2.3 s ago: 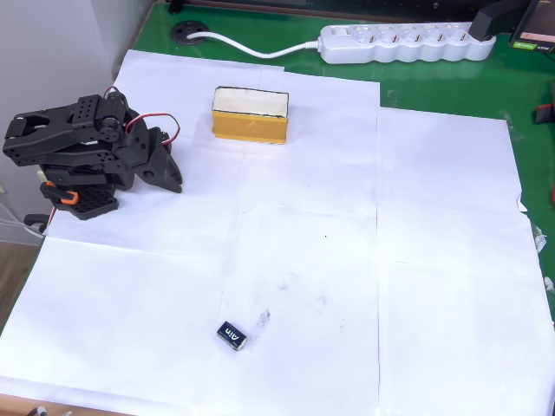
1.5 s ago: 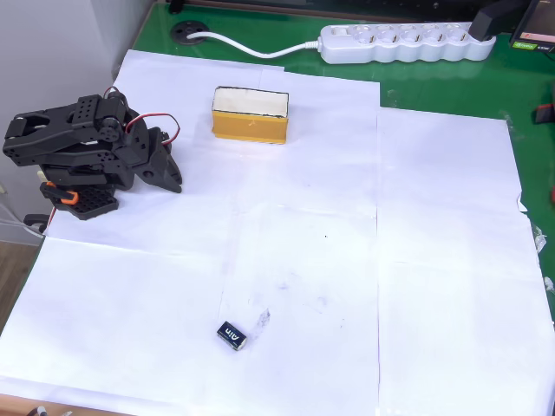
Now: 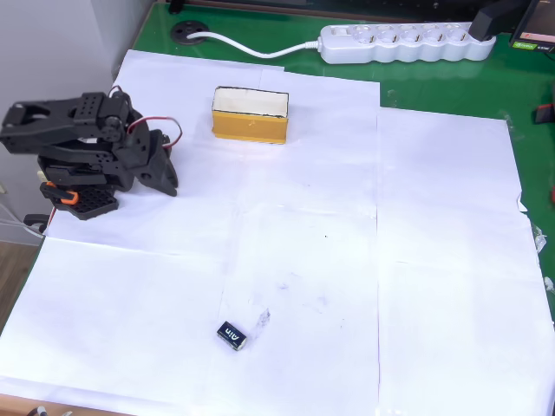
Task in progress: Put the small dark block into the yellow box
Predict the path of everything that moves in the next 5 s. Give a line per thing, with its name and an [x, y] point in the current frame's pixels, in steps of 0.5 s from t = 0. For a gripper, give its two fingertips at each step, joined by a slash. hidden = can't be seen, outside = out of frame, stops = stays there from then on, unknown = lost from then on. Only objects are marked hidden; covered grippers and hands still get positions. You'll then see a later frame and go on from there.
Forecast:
black robot gripper: [175, 196]/[177, 186] [197, 202]/[202, 193] [211, 207]/[221, 194] [213, 210]/[233, 187] [219, 251]/[245, 224] [217, 289]/[239, 251] [216, 329]/[246, 291] [220, 349]/[247, 310] [220, 353]/[244, 313] [220, 355]/[241, 314] [225, 357]/[245, 319]

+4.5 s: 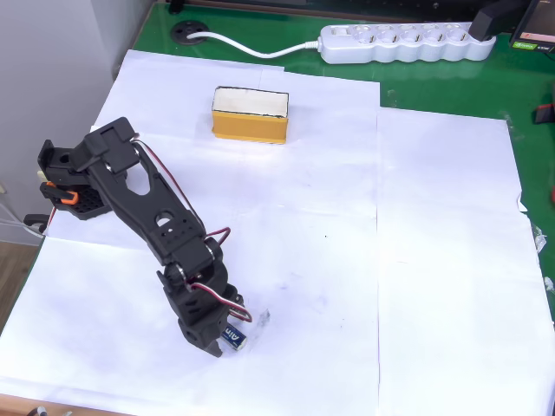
small dark block: [232, 336] [232, 336] [231, 339] [229, 343] [225, 343] [220, 312] [224, 231] [238, 100] [245, 44] hidden hidden
black robot gripper: [220, 355]/[241, 314] [225, 357]/[245, 319] [222, 357]/[240, 327] [220, 358]/[234, 336] [219, 354]/[230, 339] [215, 323]/[227, 308] [219, 242]/[231, 227] [235, 110]/[241, 94] [245, 61]/[245, 44] [248, 79]/[247, 60] [250, 98]/[249, 76]

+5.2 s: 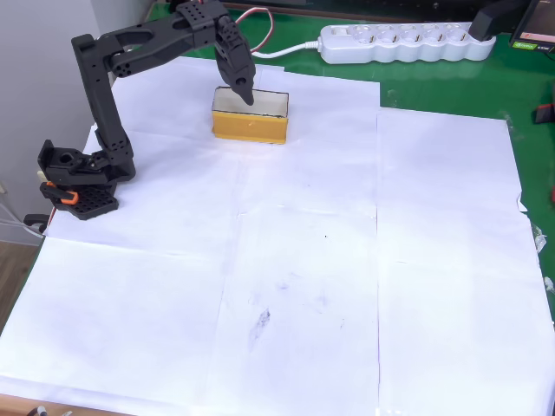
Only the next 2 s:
black robot gripper: [251, 105]/[250, 82] [253, 102]/[251, 80] [227, 99]/[220, 52] [180, 179]/[182, 169] [179, 195]/[181, 186]

